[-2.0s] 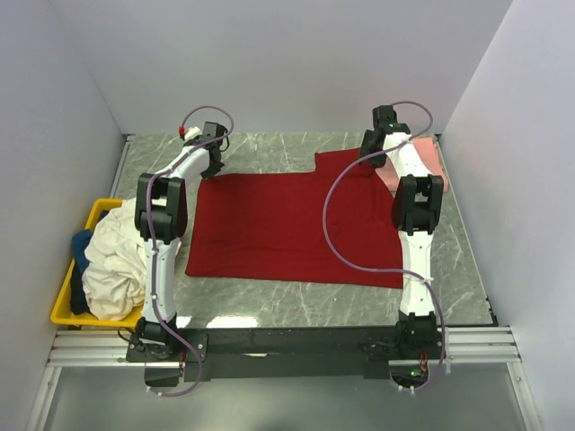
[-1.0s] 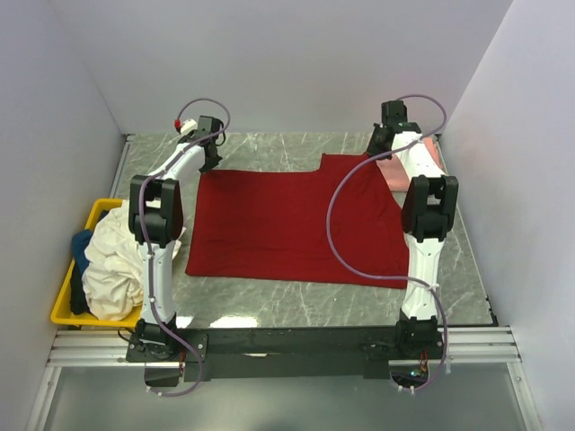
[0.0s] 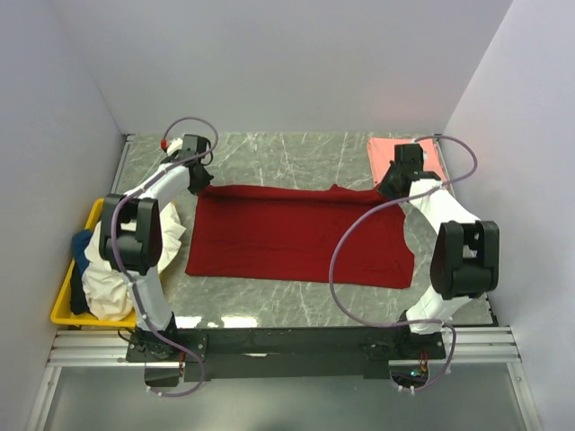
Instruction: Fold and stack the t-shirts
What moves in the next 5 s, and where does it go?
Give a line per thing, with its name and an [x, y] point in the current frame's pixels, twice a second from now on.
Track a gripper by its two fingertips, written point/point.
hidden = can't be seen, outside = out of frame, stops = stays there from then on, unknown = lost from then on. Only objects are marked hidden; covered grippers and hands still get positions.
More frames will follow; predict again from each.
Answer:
robot's left gripper: [202, 187]/[202, 187] [200, 205]/[200, 205] [199, 211]/[199, 211] [194, 222]/[203, 212] [198, 213]/[205, 206] [206, 227]/[209, 224] [205, 232]/[207, 230] [205, 229]/[205, 229] [203, 230]/[204, 229] [214, 226]/[221, 221] [285, 225]/[298, 223]
robot's right gripper: [383, 194]/[383, 194] [382, 213]/[382, 213] [389, 217]/[389, 217] [385, 225]/[392, 230] [361, 202]/[371, 208] [338, 199]/[349, 203] [340, 206]/[341, 207] [345, 208]/[345, 208] [345, 232]/[345, 232] [330, 253]/[337, 256] [377, 224]/[387, 230]

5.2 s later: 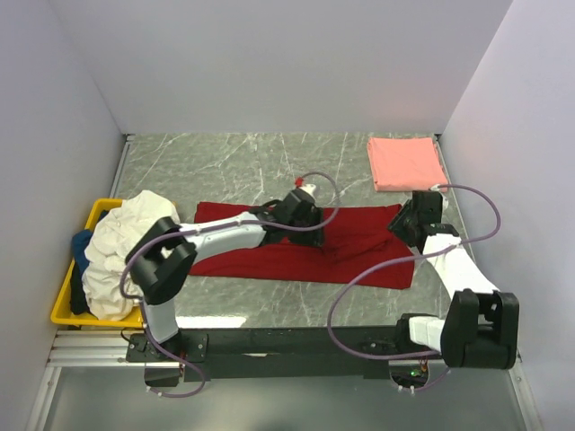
red t-shirt: [300, 244] [300, 244] [300, 244] [300, 244] [300, 244] [300, 244] [300, 244] [298, 244] [286, 248] [277, 247] [272, 244]
robot's left gripper: [309, 239]/[323, 241] [324, 251]/[338, 255] [330, 255]/[338, 258] [329, 255]/[329, 255] [322, 243]/[322, 243] [308, 248]/[318, 250] [279, 239]/[281, 239] [258, 253]/[259, 253] [259, 274]/[259, 274] [272, 286]/[272, 286] [253, 261]/[257, 260]
robot's right gripper: [389, 228]/[398, 234] [384, 229]/[391, 234] [383, 235]/[385, 237] [384, 234]/[384, 234] [379, 251]/[379, 251] [373, 256]/[380, 263] [360, 241]/[368, 247] [347, 236]/[355, 241] [325, 224]/[333, 226] [301, 213]/[309, 214] [321, 194]/[331, 197]

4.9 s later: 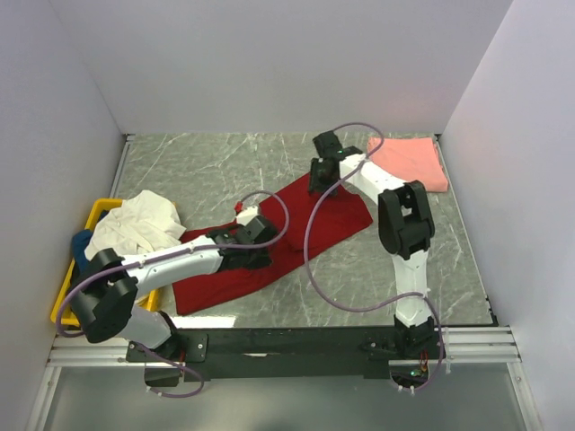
red t-shirt: [272, 244] [272, 242] [280, 244] [289, 246] [292, 247] [292, 247] [290, 246] [279, 234] [269, 220] stops
robot's left gripper: [263, 262]/[267, 261] [235, 273]/[237, 273] [239, 274]/[240, 274] [289, 293]/[290, 293] [305, 250]/[313, 248] [302, 190]/[308, 189] [304, 193]/[314, 193] [270, 175]/[278, 169] [260, 171]/[275, 159] [224, 220]/[234, 212] [206, 270]/[214, 260]
robot's right gripper: [311, 195]/[321, 197] [328, 219]/[338, 221] [337, 215]/[346, 218] [340, 189]/[349, 191] [325, 176]/[335, 179] [346, 166]/[356, 172] [347, 196]/[356, 201] [340, 177]/[350, 182] [325, 206]/[336, 211] [285, 270]/[296, 269] [259, 298]/[270, 294]

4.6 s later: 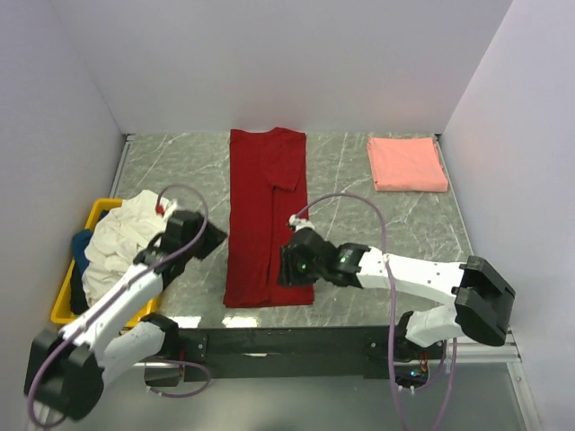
robot's left gripper: [216, 242]/[226, 233] [206, 273]/[215, 264] [218, 287]/[227, 280] [218, 294]/[228, 286] [222, 298]/[231, 291] [231, 299]/[233, 298] [234, 304]/[234, 304] [236, 306]/[236, 306] [237, 311]/[237, 311] [240, 299]/[240, 299] [254, 262]/[254, 262]
robot's right gripper: [279, 280]/[290, 278] [257, 297]/[267, 293] [261, 299]/[270, 296] [274, 304]/[274, 304] [272, 308]/[272, 308] [285, 292]/[293, 292] [317, 294]/[326, 295] [314, 300]/[321, 300] [321, 305]/[321, 305] [325, 298]/[325, 298] [315, 252]/[315, 252]

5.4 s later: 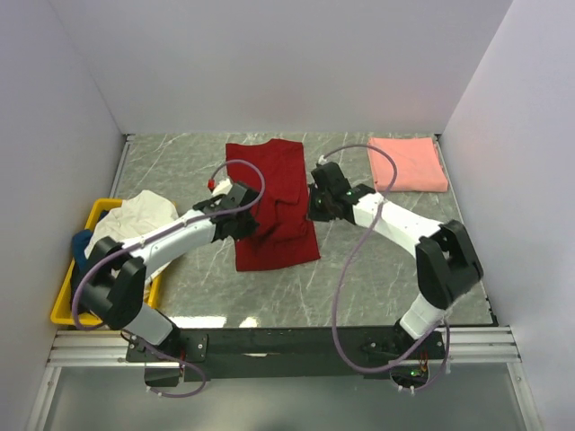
robot's left gripper: [252, 230]/[252, 230] [243, 211]/[243, 211] [238, 206]/[238, 206] [227, 205]/[241, 193] [243, 207]/[244, 206] [249, 245]/[249, 245] [238, 242]/[244, 237] [232, 255]/[240, 249] stops
robot's right gripper: [308, 217]/[308, 217] [310, 196]/[310, 196] [309, 195]/[309, 195] [305, 188]/[315, 190] [298, 203]/[308, 204] [310, 236]/[315, 238] [315, 239]/[324, 241] [313, 241]/[322, 244] [311, 241]/[318, 244] stops

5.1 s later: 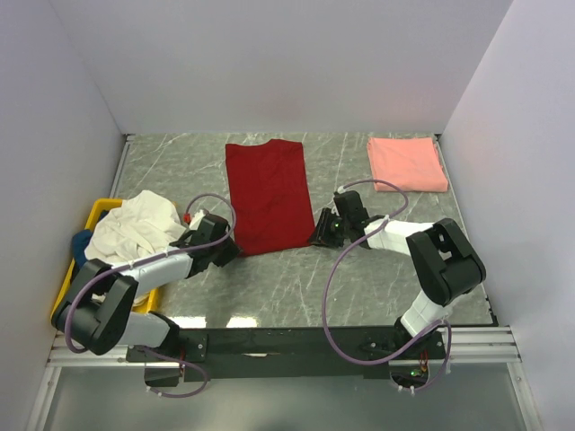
red t-shirt: [270, 197] [271, 198] [282, 216] [288, 230] [288, 226] [288, 217] [288, 209] [283, 197] stops
robot's left gripper: [236, 254]/[241, 250] [238, 253]/[238, 253] [241, 265]/[241, 265] [249, 286]/[249, 286] [247, 258]/[247, 258] [245, 209]/[245, 209] [244, 185]/[244, 185] [232, 171]/[242, 162] [237, 182]/[243, 178] [248, 192]/[251, 190] [244, 193]/[246, 192]
robot's right gripper: [310, 241]/[316, 243] [314, 245]/[314, 245] [327, 270]/[327, 270] [332, 285]/[332, 285] [338, 262]/[338, 262] [336, 213]/[336, 213] [325, 179]/[325, 179] [312, 163]/[320, 168] [317, 182]/[330, 187] [310, 189]/[323, 192] [313, 194]/[313, 194]

